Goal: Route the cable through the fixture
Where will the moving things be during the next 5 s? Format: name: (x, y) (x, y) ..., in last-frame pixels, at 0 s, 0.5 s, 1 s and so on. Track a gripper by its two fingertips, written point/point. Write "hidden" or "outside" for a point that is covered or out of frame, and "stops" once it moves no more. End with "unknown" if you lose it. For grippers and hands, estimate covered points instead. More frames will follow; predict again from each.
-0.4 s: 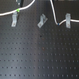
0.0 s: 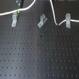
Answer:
white cable with colored markers: (40, 13) (40, 14) (40, 15) (40, 15) (40, 15) (40, 16) (40, 16) (40, 16) (40, 16) (39, 17) (39, 17)
robot gripper: outside outside (45, 1)/(45, 0) (44, 2)/(45, 1) (43, 3)/(44, 2) (42, 4)/(43, 3) (42, 6)/(42, 5) (41, 7)/(42, 6) (40, 9)/(41, 8) (40, 12)/(40, 11) (40, 14)/(40, 13)

